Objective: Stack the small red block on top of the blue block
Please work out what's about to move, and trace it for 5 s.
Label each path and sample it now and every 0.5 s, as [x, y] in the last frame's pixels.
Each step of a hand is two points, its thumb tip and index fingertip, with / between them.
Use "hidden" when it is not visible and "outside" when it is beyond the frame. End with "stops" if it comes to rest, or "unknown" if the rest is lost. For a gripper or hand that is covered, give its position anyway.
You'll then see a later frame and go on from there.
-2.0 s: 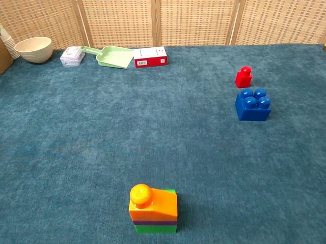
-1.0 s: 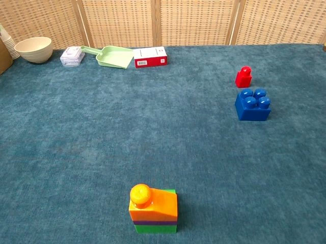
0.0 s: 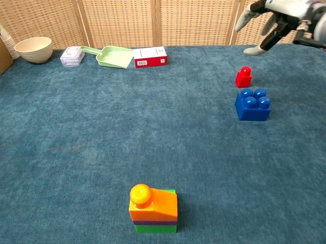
small red block: [243, 77] [243, 77] [243, 77] [243, 77] [243, 77] [243, 77] [243, 77] [243, 77] [242, 78] [238, 73] [238, 63]
robot hand: [244, 51]/[236, 30] [236, 59]/[228, 42] [236, 70]/[227, 52] [242, 75]/[232, 57] [246, 79]/[235, 63] [245, 82]/[235, 68] [245, 83]/[237, 70] [245, 82]/[239, 71] [245, 83]/[238, 71] [240, 78]/[235, 66] [240, 70]/[235, 55]

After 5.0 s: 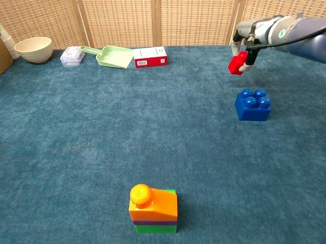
small red block: [238, 63] [273, 54] [287, 71] [277, 85] [275, 90] [275, 92] [273, 93] [269, 94] stops
robot hand: [240, 70]/[235, 55] [274, 62]/[269, 44] [289, 79]/[283, 63] [279, 93]/[273, 76] [278, 97]/[272, 81] [277, 100]/[272, 84] [275, 100]/[269, 85] [272, 102]/[266, 87] [270, 103]/[263, 89] [269, 105]/[263, 90] [271, 100]/[263, 84]

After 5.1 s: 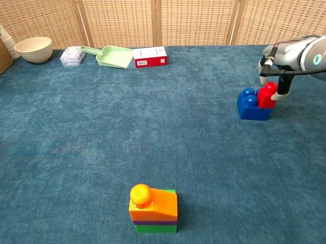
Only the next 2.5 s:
robot hand: [271, 98]/[263, 83] [284, 74]/[277, 57] [292, 52]/[287, 36] outside outside outside

